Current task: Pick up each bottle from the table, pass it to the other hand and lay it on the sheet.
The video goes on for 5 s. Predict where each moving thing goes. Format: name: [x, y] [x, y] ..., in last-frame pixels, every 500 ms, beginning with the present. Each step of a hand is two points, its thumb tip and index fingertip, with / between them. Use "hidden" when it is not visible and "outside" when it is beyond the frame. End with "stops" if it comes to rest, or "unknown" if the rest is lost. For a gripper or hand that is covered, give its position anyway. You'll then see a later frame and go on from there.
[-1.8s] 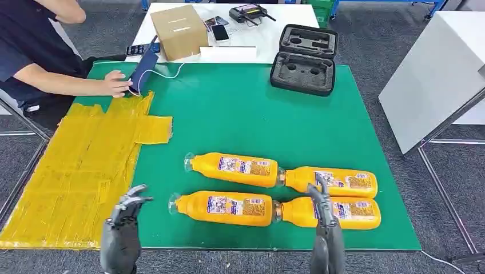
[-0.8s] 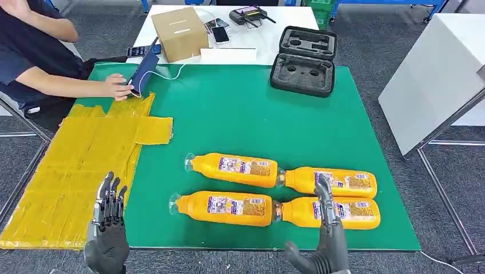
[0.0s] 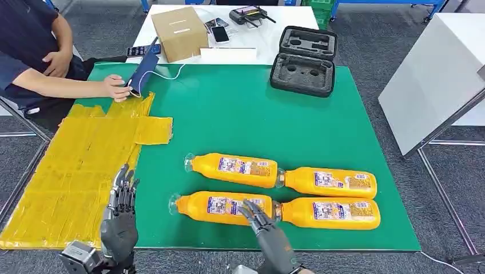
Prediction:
orange detergent bottle: [224, 207] [224, 207] [224, 207] [224, 207] [222, 207] [207, 207] [202, 202] [200, 195] [197, 188] [178, 199] [155, 215]
left robot hand: [115, 223]/[127, 165] [120, 223]/[133, 165] [125, 222]/[138, 166] [129, 219]/[144, 163] [135, 215]/[151, 159] [133, 212]/[149, 157] [136, 216]/[146, 161] [141, 221]/[144, 165] [146, 226]/[141, 170] [154, 231]/[148, 174] [163, 237]/[158, 177]
right robot hand: [242, 269]/[239, 207] [236, 256]/[234, 201] [235, 245]/[233, 194] [242, 238]/[240, 190] [246, 230]/[240, 186] [233, 227]/[222, 190] [227, 226]/[220, 189] [222, 226]/[223, 186] [217, 226]/[227, 183] [204, 234]/[209, 190] [189, 245]/[186, 199]
person's left hand (as seen in image): [124, 80]/[132, 89] [124, 81]/[132, 89] [123, 64]/[133, 70] [126, 39]/[136, 42] [132, 41]/[140, 46] [135, 45]/[144, 49] [136, 45]/[144, 49] [135, 45]/[143, 50] [135, 45]/[143, 50] [129, 44]/[136, 49] [121, 42]/[129, 48]
person's right hand (as seen in image): [43, 59]/[45, 73] [44, 53]/[43, 69] [51, 54]/[49, 68] [87, 55]/[90, 63] [127, 47]/[136, 53] [125, 53]/[134, 59] [126, 54]/[134, 59] [126, 53]/[135, 58] [127, 52]/[136, 58] [125, 51]/[132, 58] [121, 50]/[127, 58]

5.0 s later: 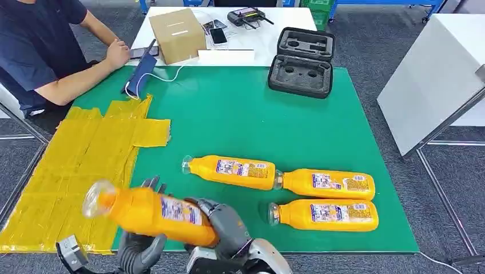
orange detergent bottle: [155, 215] [142, 229] [142, 227] [142, 222] [123, 214] [89, 206] [100, 195] [107, 190] [114, 185] [115, 183] [108, 182]
left robot hand: [163, 237]/[158, 177] [161, 238]/[148, 180] [165, 236]/[150, 193] [167, 232]/[152, 193] [147, 225]/[137, 187] [114, 216]/[112, 184] [119, 210]/[124, 173] [131, 205]/[131, 168] [144, 199]/[139, 163] [137, 184]/[133, 151] [114, 168]/[123, 131]
right robot hand: [189, 245]/[186, 199] [180, 256]/[168, 211] [180, 256]/[168, 209] [181, 251]/[171, 201] [197, 226]/[192, 176] [224, 189]/[224, 142] [214, 180]/[213, 136] [222, 181]/[223, 142] [231, 182]/[233, 148] [241, 185]/[245, 153] [242, 186]/[247, 156]
person's left hand (as seen in image): [121, 42]/[129, 48] [121, 41]/[129, 48] [127, 40]/[135, 47] [132, 38]/[142, 45] [128, 36]/[140, 45] [118, 36]/[130, 47] [124, 38]/[136, 48] [122, 39]/[134, 48] [121, 39]/[133, 48] [79, 102]/[88, 113] [74, 142]/[70, 167]

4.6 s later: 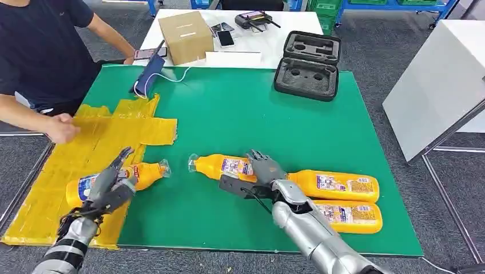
orange detergent bottle: [115, 182] [107, 182] [102, 182] [33, 63] [62, 69] [95, 76] [105, 78] stops
orange detergent bottle: [236, 170] [233, 169] [223, 165] [205, 152] [175, 155] [148, 180] [132, 194] [118, 197] [103, 201] [100, 205] [111, 196]
left robot hand: [135, 180]/[132, 148] [109, 165]/[121, 126] [90, 162]/[110, 122] [99, 176]/[107, 134] [140, 187]/[120, 143] [157, 199]/[134, 144] [151, 206]/[137, 149] [142, 209]/[134, 161] [132, 213]/[131, 174] [126, 217]/[133, 183] [132, 228]/[130, 189]
right robot hand: [242, 185]/[247, 154] [242, 186]/[247, 157] [237, 188]/[243, 158] [227, 188]/[233, 149] [206, 192]/[208, 147] [183, 212]/[178, 166] [173, 226]/[165, 176] [167, 233]/[162, 178] [162, 241]/[158, 179] [163, 239]/[159, 177] [205, 255]/[200, 192]
person's left hand (as seen in image): [71, 118]/[80, 130] [75, 148]/[68, 176] [77, 167]/[61, 203] [52, 82]/[70, 92] [72, 86]/[89, 98] [95, 92]/[112, 107] [100, 92]/[115, 106] [97, 88]/[108, 100] [93, 84]/[101, 94] stops

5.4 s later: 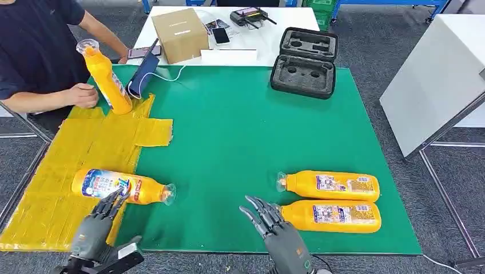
orange detergent bottle: [121, 187] [124, 183] [35, 160] [27, 92] [81, 79] stops
orange detergent bottle: [328, 216] [328, 216] [328, 216] [328, 216] [328, 216] [328, 216] [324, 215] [317, 215] stops
left robot hand: [139, 238]/[127, 194] [38, 229]/[32, 170] [37, 207]/[37, 150] [40, 200]/[49, 140] [45, 195]/[57, 135] [47, 193]/[60, 135] [48, 195]/[61, 137] [46, 200]/[60, 142] [45, 200]/[61, 141] [49, 193]/[65, 136] [54, 188]/[70, 131]
right robot hand: [246, 271]/[240, 207] [274, 271]/[275, 212] [306, 270]/[305, 210] [343, 259]/[349, 204] [346, 258]/[353, 207] [333, 254]/[341, 207] [329, 253]/[336, 204] [326, 249]/[332, 198] [328, 243]/[333, 193] [327, 240]/[332, 192] [322, 236]/[327, 194]
person's left hand (as seen in image): [91, 86]/[98, 94] [108, 158]/[92, 185] [30, 138]/[23, 161] [38, 90]/[53, 114] [67, 74]/[83, 86] [36, 9]/[51, 12] [65, 13]/[74, 19] [82, 29]/[92, 36] outside outside outside

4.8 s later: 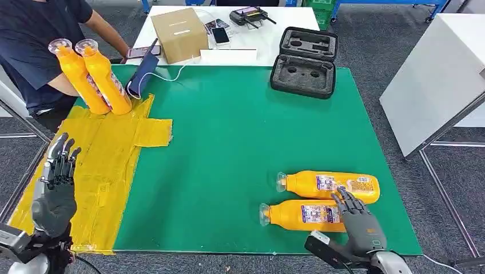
orange detergent bottle: [317, 215] [310, 211] [306, 208] [304, 207] [278, 196] [228, 170] [199, 148] [170, 137] [156, 139] [123, 170] [99, 188]
orange detergent bottle: [330, 185] [327, 178] [324, 174] [322, 175] [324, 178] [328, 179] stops
left robot hand: [50, 191]/[66, 134] [60, 184]/[75, 126] [67, 180]/[81, 121] [69, 179]/[83, 120] [79, 190]/[90, 129] [96, 209]/[99, 142] [124, 204]/[116, 134] [119, 205]/[114, 133] [129, 201]/[115, 134] [132, 199]/[112, 130] [125, 204]/[101, 132]
right robot hand: [326, 238]/[332, 195] [317, 232]/[320, 194] [312, 228]/[312, 194] [311, 227]/[310, 193] [293, 220]/[291, 181] [255, 202]/[250, 157] [226, 180]/[221, 139] [199, 174]/[197, 132] [186, 176]/[182, 134] [159, 203]/[149, 158] [140, 218]/[127, 171]

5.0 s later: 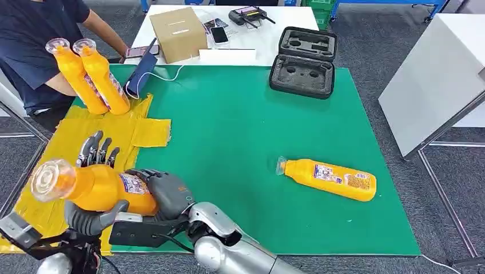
orange detergent bottle: [99, 188] [88, 197] [88, 198] [107, 190] [107, 189] [113, 191] [119, 193] [120, 198] [117, 196] stops
left robot hand: [125, 204]/[101, 132] [117, 213]/[99, 167] [118, 213]/[100, 167] [131, 205]/[117, 165] [123, 207]/[118, 165] [131, 208]/[129, 165] [139, 210]/[141, 166] [149, 217]/[145, 174] [146, 222]/[138, 181] [138, 207]/[118, 163] [53, 177]/[18, 135]
right robot hand: [140, 218]/[127, 171] [133, 223]/[121, 175] [133, 224]/[123, 176] [144, 220]/[139, 165] [156, 213]/[165, 157] [175, 217]/[183, 158] [195, 221]/[202, 160] [207, 224]/[214, 163] [210, 223]/[216, 163] [215, 229]/[223, 171] [230, 238]/[240, 182]

